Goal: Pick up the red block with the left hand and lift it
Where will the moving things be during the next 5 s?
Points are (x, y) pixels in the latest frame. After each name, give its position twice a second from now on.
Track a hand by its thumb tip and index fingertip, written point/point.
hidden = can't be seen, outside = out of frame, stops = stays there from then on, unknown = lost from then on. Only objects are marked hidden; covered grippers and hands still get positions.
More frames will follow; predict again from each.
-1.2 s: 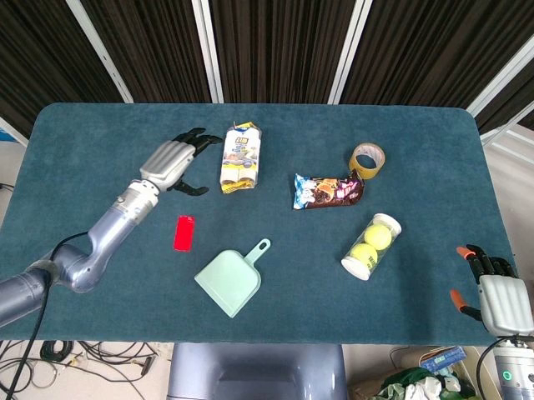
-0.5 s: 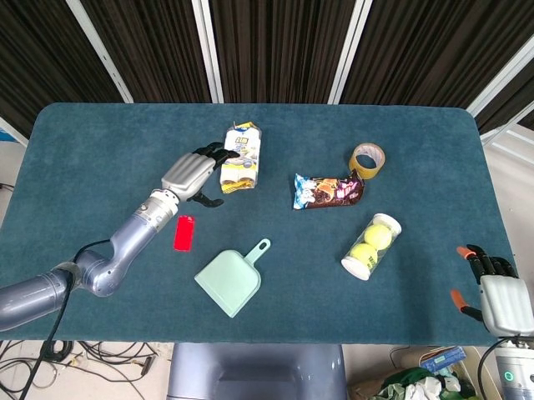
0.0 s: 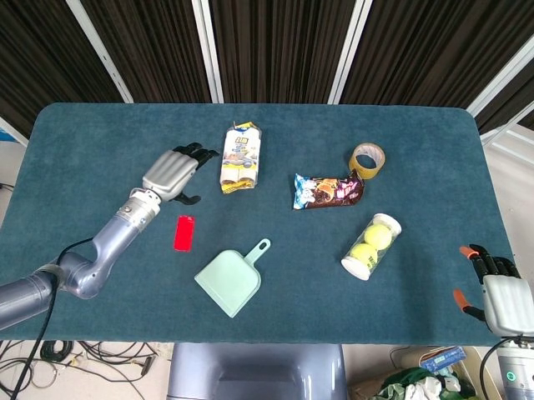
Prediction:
flat red rectangular strip: (184, 233) (184, 233) (184, 233) (184, 233) (184, 233) (184, 233) (184, 233) (184, 233) (183, 233) (179, 236) (162, 238)
left robot hand: (199, 198)/(219, 153) (164, 205)/(179, 176) (168, 228)/(179, 211) (181, 226)/(191, 212) (187, 223)/(194, 211) (188, 224)/(193, 214) (189, 224)/(193, 217) (190, 223)/(191, 219) (186, 221)/(189, 218) (170, 226)/(173, 223) (158, 222)/(160, 219)

